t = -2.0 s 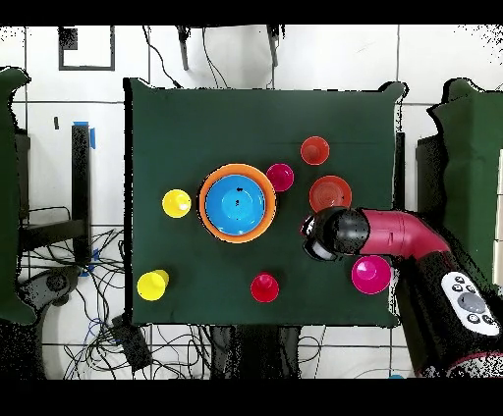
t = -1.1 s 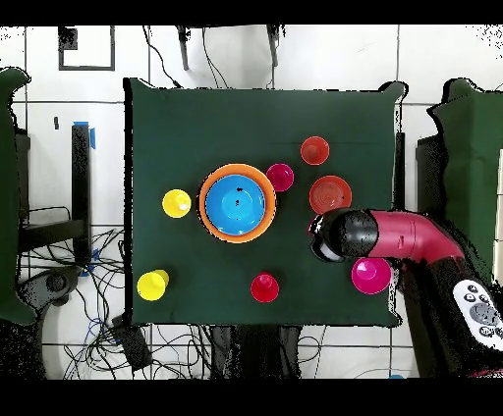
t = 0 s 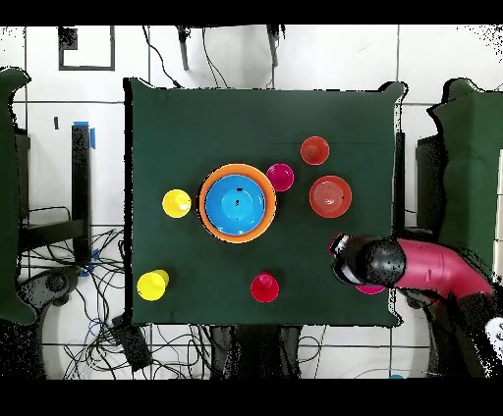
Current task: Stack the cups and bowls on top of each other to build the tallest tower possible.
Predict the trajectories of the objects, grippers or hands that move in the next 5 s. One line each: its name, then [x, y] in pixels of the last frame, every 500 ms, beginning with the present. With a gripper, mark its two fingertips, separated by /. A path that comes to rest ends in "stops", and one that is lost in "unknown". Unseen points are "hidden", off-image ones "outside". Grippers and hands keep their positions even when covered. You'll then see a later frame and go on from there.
gripper: [338, 244]/[350, 253] [351, 266]/[363, 277] [343, 272]/[355, 281] [332, 277]/[343, 286] [335, 285]/[346, 294] [339, 285]/[349, 294] [339, 280]/[350, 289] [348, 278]/[359, 287] [350, 275]/[362, 284] [344, 267]/[357, 275] [337, 261]/[351, 262]

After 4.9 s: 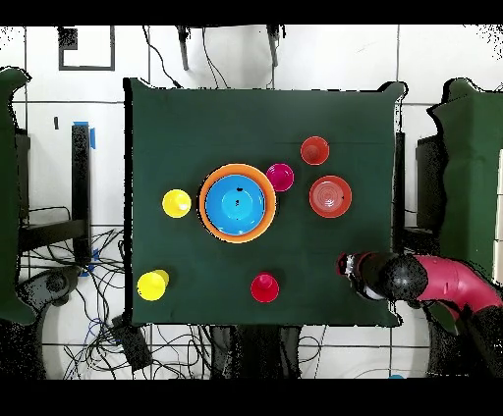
gripper: [339, 262]/[353, 265] [332, 258]/[346, 258] [333, 260]/[347, 260] [350, 267]/[365, 267] [374, 272]/[390, 271] [381, 279]/[397, 278] [381, 288]/[397, 288] [379, 289]/[395, 289] [378, 291]/[394, 291] [373, 291]/[388, 291] [365, 286]/[380, 286]

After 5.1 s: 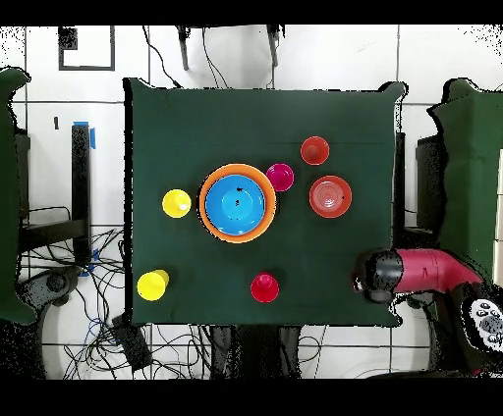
gripper: [361, 284]/[376, 283] [354, 280]/[369, 279] [352, 280]/[366, 280] [357, 278]/[371, 278] [364, 276]/[380, 277] [363, 275]/[378, 276] [358, 271]/[373, 273] [354, 267]/[370, 269] [350, 265]/[365, 267] [347, 264]/[362, 266] [338, 267]/[353, 268]

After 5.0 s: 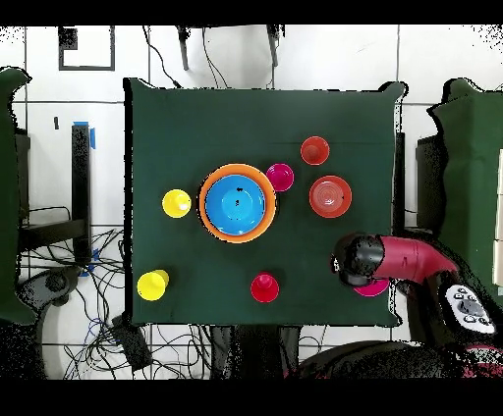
gripper: [338, 267]/[353, 268] [336, 272]/[350, 274] [347, 279]/[361, 282] [345, 279]/[359, 282] [343, 276]/[357, 279] [347, 275]/[361, 278] [345, 278]/[359, 280] [343, 278]/[357, 281] [344, 279]/[356, 281] [359, 278]/[359, 278] [359, 276]/[359, 276]

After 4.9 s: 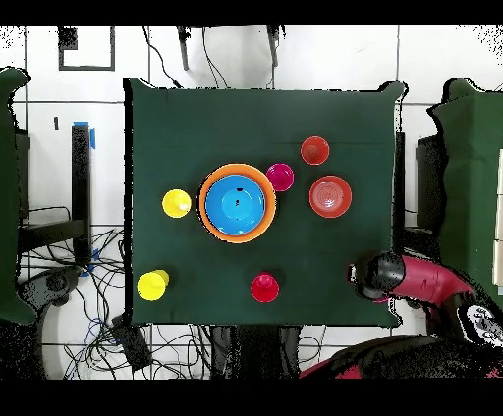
pink bowl: [378, 283] [370, 267] [360, 254] [351, 247] [342, 236] [332, 227] [329, 224] [327, 214] [315, 205] [309, 202] [304, 203]
gripper: [359, 277]/[359, 277] [353, 264]/[353, 264] [347, 247]/[347, 247] [333, 242]/[333, 242] [326, 232]/[326, 232] [313, 221]/[313, 221] [310, 217]/[310, 217] [312, 208]/[312, 208] [296, 198]/[296, 198] [289, 192]/[289, 192] [286, 196]/[286, 196]

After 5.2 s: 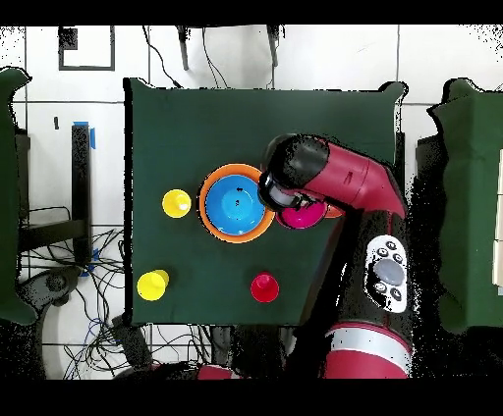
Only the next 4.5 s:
pink bowl: [301, 204] [292, 191] [287, 179] [282, 179] [265, 183] [259, 189] [260, 192] [256, 189] [249, 194] [246, 199]
gripper: [282, 197]/[282, 197] [271, 180]/[271, 180] [268, 170]/[268, 170] [266, 169]/[266, 169] [247, 174]/[247, 174] [243, 181]/[243, 181] [247, 185]/[247, 185] [242, 179]/[242, 179] [237, 182]/[237, 182] [234, 188]/[234, 188]

